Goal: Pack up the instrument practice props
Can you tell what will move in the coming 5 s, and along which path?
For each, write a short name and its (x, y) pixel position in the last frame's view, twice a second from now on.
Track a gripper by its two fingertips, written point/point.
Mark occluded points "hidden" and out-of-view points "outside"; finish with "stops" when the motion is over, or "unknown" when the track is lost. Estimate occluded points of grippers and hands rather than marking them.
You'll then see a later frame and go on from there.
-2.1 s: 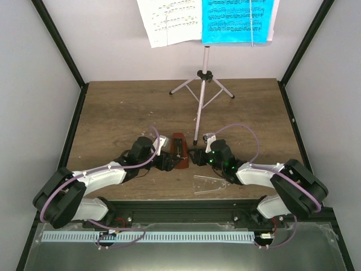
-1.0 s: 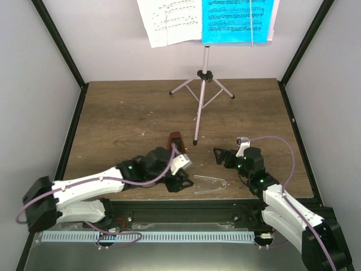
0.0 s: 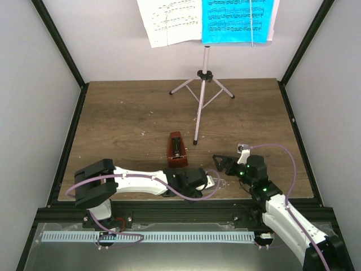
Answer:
clear plastic metronome cover: (209, 185) (209, 185) (209, 175) (209, 161) (209, 148) (216, 151) (218, 155) (219, 156) (217, 160) stops
robot's left gripper: (196, 188)/(199, 196) (196, 191)/(197, 194) (198, 191)/(198, 192) (197, 170)/(198, 171) (202, 165)/(202, 165) (206, 169)/(206, 169) (206, 172)/(206, 172) (206, 168)/(206, 172) (168, 158)/(177, 161) (164, 160)/(175, 162) (180, 162)/(188, 167)
robot's right gripper: (214, 156)/(227, 158) (214, 157)/(227, 160) (216, 158)/(231, 160) (226, 144)/(241, 146) (223, 155)/(232, 143) (215, 160)/(219, 144) (215, 153)/(217, 143) (217, 151)/(219, 143) (215, 155)/(220, 149) stops

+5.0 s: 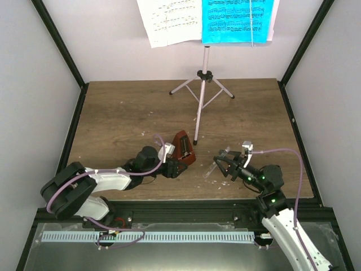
clear plastic metronome cover: (217, 162) (214, 158) (204, 156) (204, 156) (198, 155) (191, 151) (188, 150) (187, 149) stops
robot's left gripper: (179, 162)/(187, 166) (162, 128)/(174, 135) (174, 128)/(183, 129) (180, 130)/(186, 130) (182, 131)/(185, 131) (182, 130)/(185, 131) (182, 130)/(185, 131) (182, 130)/(185, 130) (182, 130)/(185, 130) (178, 129)/(184, 130) (161, 116)/(172, 119)
robot's right gripper: (215, 157)/(219, 151) (210, 154)/(216, 148) (200, 153)/(207, 145) (202, 152)/(211, 145) (191, 154)/(201, 146) (184, 148)/(194, 140) (181, 147)/(191, 140) (180, 147)/(191, 139) (178, 148)/(190, 140) (177, 154)/(194, 143) (191, 157)/(209, 149)

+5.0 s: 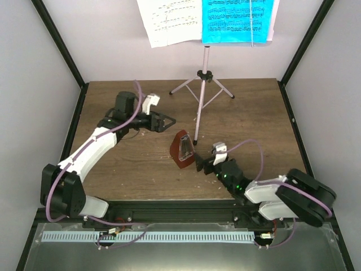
red-brown metronome: (183, 150) (183, 150) (184, 150) (184, 150) (178, 160) (179, 162) (179, 162) (181, 163) (191, 167) (196, 169) (196, 169)
clear plastic metronome cover: (186, 147) (186, 147) (188, 148) (187, 147) (183, 158) (184, 160) (184, 160) (186, 161) (198, 164) (205, 165) (205, 165)
robot's left gripper: (164, 117)/(175, 121) (178, 127)/(190, 139) (182, 134)/(189, 142) (181, 132)/(189, 140) (172, 143)/(187, 151) (161, 138)/(182, 148) (145, 146)/(164, 146) (152, 158)/(168, 158) (162, 167)/(177, 169) (166, 168)/(182, 173) (182, 142)/(194, 160)
robot's right gripper: (194, 153)/(213, 146) (216, 131)/(235, 131) (219, 136)/(239, 136) (220, 136)/(240, 136) (221, 136)/(241, 136) (223, 135)/(243, 137) (208, 145)/(225, 139) (202, 154)/(217, 146) (202, 152)/(217, 147) (218, 142)/(236, 141) (223, 143)/(242, 142)

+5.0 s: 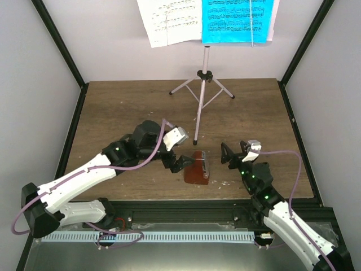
red-brown metronome: (196, 169) (196, 169) (196, 168) (196, 162) (192, 151) (188, 147) (188, 147) (187, 146) (188, 149) (190, 158) (191, 162)
clear plastic metronome cover: (205, 165) (205, 165) (205, 164) (204, 156) (197, 141) (194, 138) (194, 137) (192, 136) (194, 141) (197, 152) (199, 158)
robot's left gripper: (184, 142)/(194, 161) (197, 145)/(203, 166) (201, 152)/(204, 165) (198, 144)/(203, 153) (187, 129)/(193, 135) (185, 127)/(191, 133) (185, 127)/(191, 133) (184, 126)/(190, 132) (185, 127)/(191, 133) (194, 143)/(197, 156) (175, 120)/(182, 136)
robot's right gripper: (223, 143)/(241, 142) (221, 145)/(240, 142) (222, 144)/(241, 141) (222, 145)/(241, 141) (202, 158)/(218, 148) (188, 162)/(203, 149) (186, 164)/(200, 152) (190, 163)/(201, 154) (190, 161)/(206, 149) (202, 158)/(218, 145) (192, 161)/(202, 142)

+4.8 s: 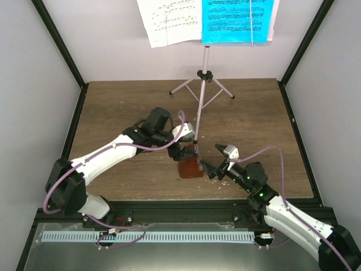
red-brown metronome: (191, 162) (191, 162) (191, 164) (194, 167) (212, 160) (226, 148) (240, 137) (247, 134) stops
clear plastic metronome cover: (199, 158) (199, 158) (199, 160) (201, 165) (215, 159) (226, 145) (241, 134) (248, 131) stops
robot's left gripper: (192, 140)/(196, 155) (162, 110)/(173, 126) (159, 109)/(171, 125) (159, 110)/(172, 125) (159, 110)/(172, 125) (159, 110)/(172, 125) (157, 110)/(171, 124) (156, 110)/(170, 123) (161, 111)/(174, 120) (186, 125)/(196, 129) (193, 122)/(200, 125)
robot's right gripper: (201, 161)/(215, 145) (187, 153)/(197, 134) (183, 158)/(186, 142) (184, 164)/(188, 153) (206, 148)/(217, 144) (222, 134)/(234, 135) (238, 120)/(251, 123) (240, 117)/(261, 121) (237, 108)/(259, 107) (242, 115)/(265, 112) (240, 126)/(262, 122)

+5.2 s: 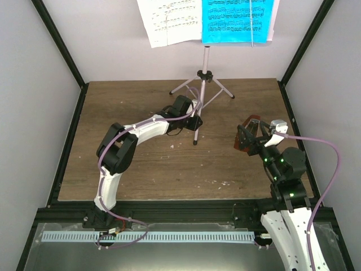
pink tripod music stand with sheet music: (205, 65) (196, 71) (184, 81) (182, 83) stops
robot's left gripper: (197, 121)/(201, 122) (190, 127)/(192, 128) (175, 145)/(178, 147) (157, 132)/(173, 139) (141, 99)/(161, 111) (136, 109)/(156, 120) (138, 110)/(159, 121) stops
robot's right gripper: (239, 126)/(260, 122) (239, 126)/(260, 123) (238, 127)/(259, 123) (236, 123)/(256, 117) (229, 113)/(238, 103) (241, 82)/(248, 77) (236, 73)/(242, 71) (237, 72)/(243, 71) (237, 71)/(241, 71) (235, 70)/(239, 69) (230, 65)/(233, 64)

